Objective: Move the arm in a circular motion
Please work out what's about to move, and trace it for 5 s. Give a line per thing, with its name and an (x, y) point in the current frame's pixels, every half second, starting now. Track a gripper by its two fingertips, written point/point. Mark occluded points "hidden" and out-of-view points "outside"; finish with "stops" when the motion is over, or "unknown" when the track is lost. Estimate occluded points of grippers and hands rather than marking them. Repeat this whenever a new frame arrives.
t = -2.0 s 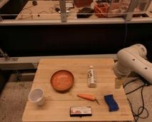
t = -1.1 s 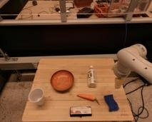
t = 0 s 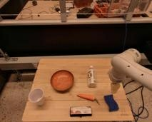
robot's right gripper: (114, 93)/(109, 75) (109, 95)/(104, 77) (105, 97)/(99, 79) (94, 97)/(88, 79) (86, 95)/(80, 77) (84, 93)/(78, 76) (82, 89)/(76, 73) (81, 85)/(74, 70) (80, 81)/(74, 66) (82, 78)/(76, 64) (87, 77)/(81, 63)

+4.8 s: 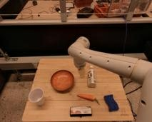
robot's right gripper: (84, 77)/(78, 63) (89, 77)/(84, 62) (94, 77)/(90, 63) (100, 79)/(97, 64) (107, 81)/(104, 65) (112, 83)/(109, 68) (114, 87)/(110, 71) (114, 91)/(110, 73) (111, 95)/(106, 77) (106, 97)/(101, 79) (97, 98)/(90, 79)

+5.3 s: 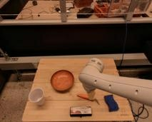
robot's right gripper: (92, 98)/(85, 80) (85, 95)/(78, 78) (81, 92)/(74, 76) (80, 87)/(73, 72) (78, 82)/(71, 68) (77, 80)/(71, 66) (80, 76)/(74, 62) (86, 75)/(81, 61) (93, 74)/(89, 60) (100, 75)/(96, 61) (107, 76)/(104, 62)

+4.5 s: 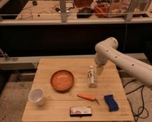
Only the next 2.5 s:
robot's right gripper: (100, 75)/(96, 61) (107, 76)/(104, 62) (112, 80)/(109, 65) (113, 83)/(110, 67) (115, 86)/(112, 70) (115, 89)/(111, 72)

